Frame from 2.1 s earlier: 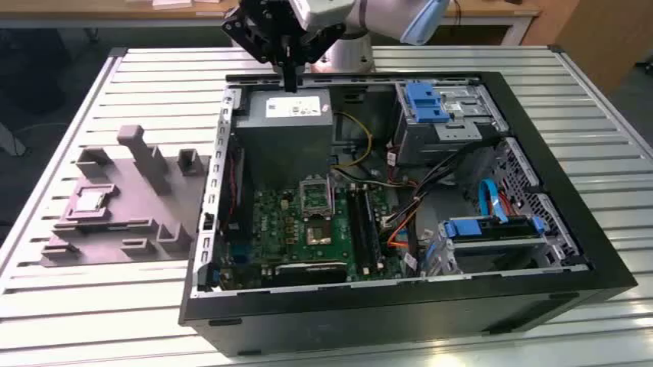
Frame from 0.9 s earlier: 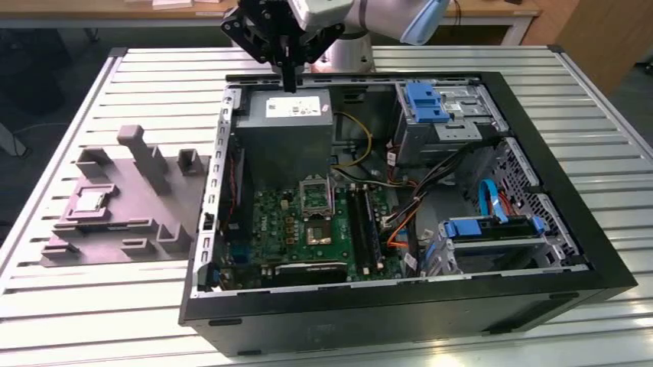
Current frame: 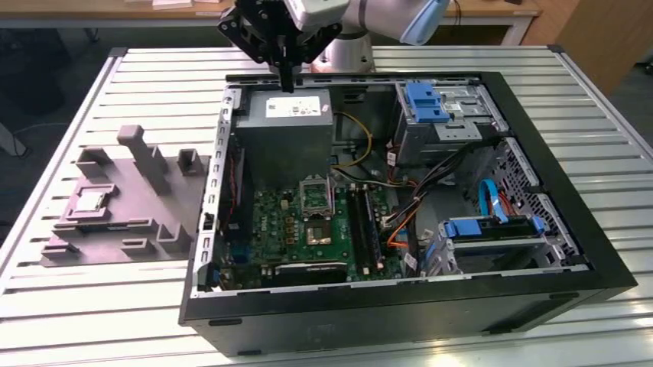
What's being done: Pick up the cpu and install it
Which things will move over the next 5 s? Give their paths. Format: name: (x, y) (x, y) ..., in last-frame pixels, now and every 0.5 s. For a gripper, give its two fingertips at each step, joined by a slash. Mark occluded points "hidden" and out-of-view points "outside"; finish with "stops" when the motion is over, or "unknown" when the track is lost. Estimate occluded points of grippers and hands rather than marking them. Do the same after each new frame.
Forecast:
gripper: (290, 91)/(289, 91) (289, 91)/(288, 91) (288, 91)/(287, 91) (286, 91)/(286, 91) (285, 91)/(285, 91) (284, 91)/(283, 91) (272, 93)/(271, 93) (271, 93)/(270, 93) (269, 93)/(268, 93) stops

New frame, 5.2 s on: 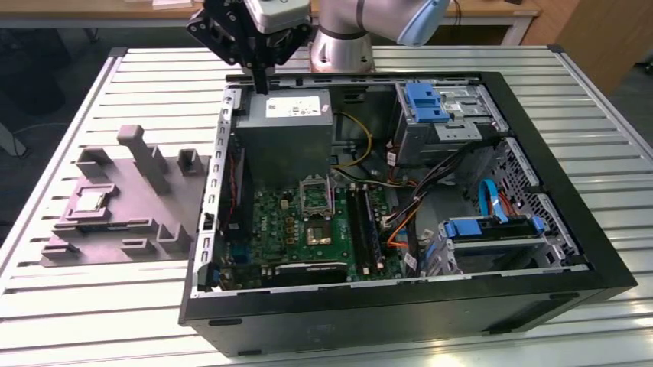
gripper: (264, 93)/(264, 93) (263, 93)/(263, 93) (262, 93)/(262, 93) (261, 93)/(261, 93) (259, 94)/(259, 94) (257, 94)/(256, 94) (255, 94)/(254, 94) (253, 94)/(252, 94) stops

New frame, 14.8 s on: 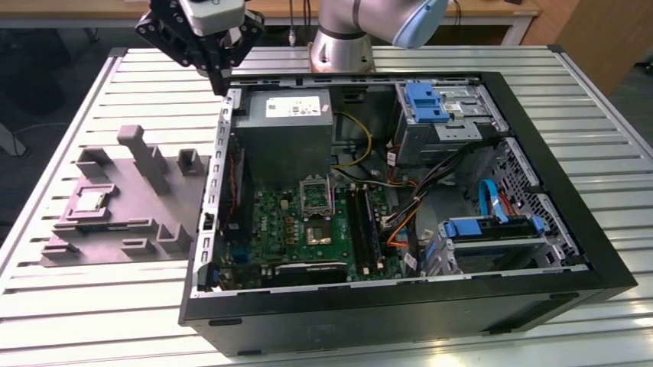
gripper: (223, 96)/(223, 96) (222, 96)/(221, 96) (221, 96)/(220, 96) (220, 96)/(219, 96) (220, 95)/(220, 95) (219, 95)/(218, 95) (217, 94)/(217, 94) (216, 94)/(215, 94) (214, 94)/(214, 94) (199, 95)/(198, 95) (198, 96)/(197, 96)

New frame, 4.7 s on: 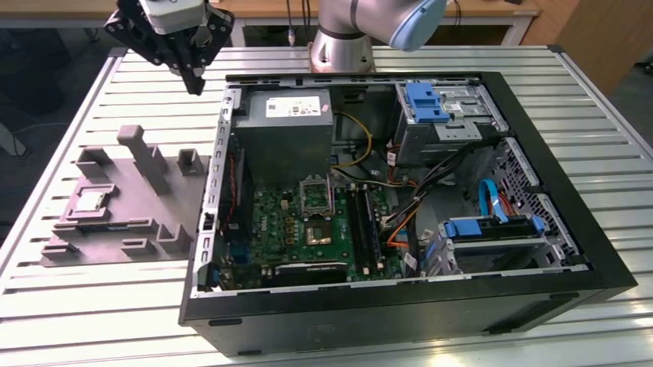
gripper: (198, 95)/(198, 95) (197, 96)/(197, 96) (195, 96)/(194, 96) (190, 96)/(190, 96) (189, 96)/(188, 96) (184, 96)/(184, 96) stops

